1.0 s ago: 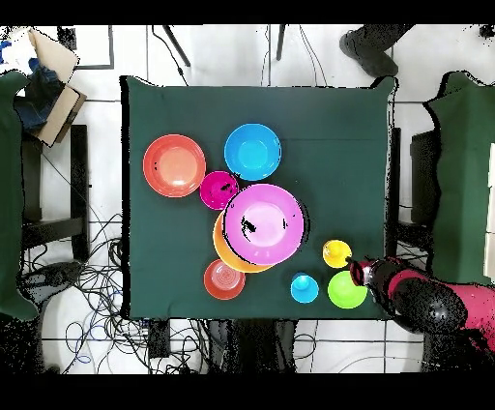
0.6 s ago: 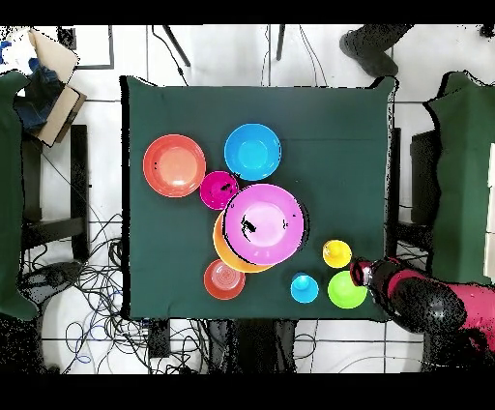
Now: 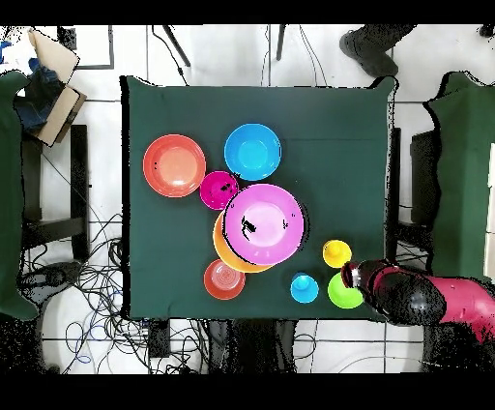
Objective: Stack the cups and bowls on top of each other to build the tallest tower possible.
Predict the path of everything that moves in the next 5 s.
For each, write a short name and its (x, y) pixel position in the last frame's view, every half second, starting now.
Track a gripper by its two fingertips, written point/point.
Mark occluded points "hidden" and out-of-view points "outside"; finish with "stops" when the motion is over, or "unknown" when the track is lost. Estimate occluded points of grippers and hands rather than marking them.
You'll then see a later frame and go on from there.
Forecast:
yellow cup: (336, 254) (336, 254) (336, 254) (336, 254) (336, 254) (337, 253) (341, 253) (352, 260) (364, 265) (373, 273) (367, 273)
gripper: (349, 261)/(349, 261) (343, 266)/(357, 264) (347, 267)/(361, 266) (343, 253)/(357, 252) (336, 246)/(349, 245) (339, 245)/(345, 245) (342, 245)/(342, 245) (354, 253)/(354, 253) (371, 256)/(371, 256) (381, 266)/(381, 266) (380, 266)/(380, 266)

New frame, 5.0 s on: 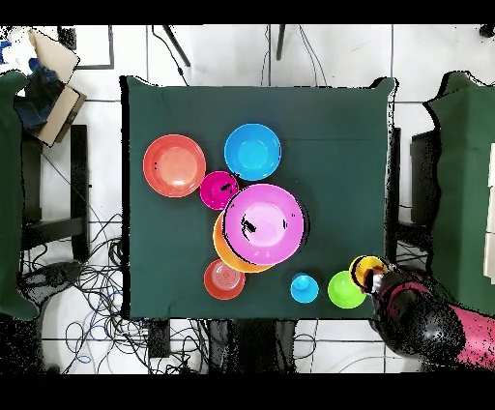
yellow cup: (367, 273) (353, 277) (333, 286) (312, 289) (299, 280) (301, 271) (291, 276) (277, 277) (304, 262) (301, 252) (295, 246)
large pink bowl: (264, 224) (264, 224) (264, 224) (264, 224) (264, 224) (264, 224) (264, 224) (264, 224) (262, 224) (253, 225) (237, 232)
gripper: (380, 266)/(380, 266) (365, 270)/(365, 270) (349, 280)/(349, 280) (328, 286)/(328, 286) (313, 278)/(313, 278) (318, 270)/(318, 270) (313, 275)/(313, 275) (294, 276)/(294, 276) (318, 263)/(318, 263) (311, 252)/(311, 252) (313, 246)/(313, 246)

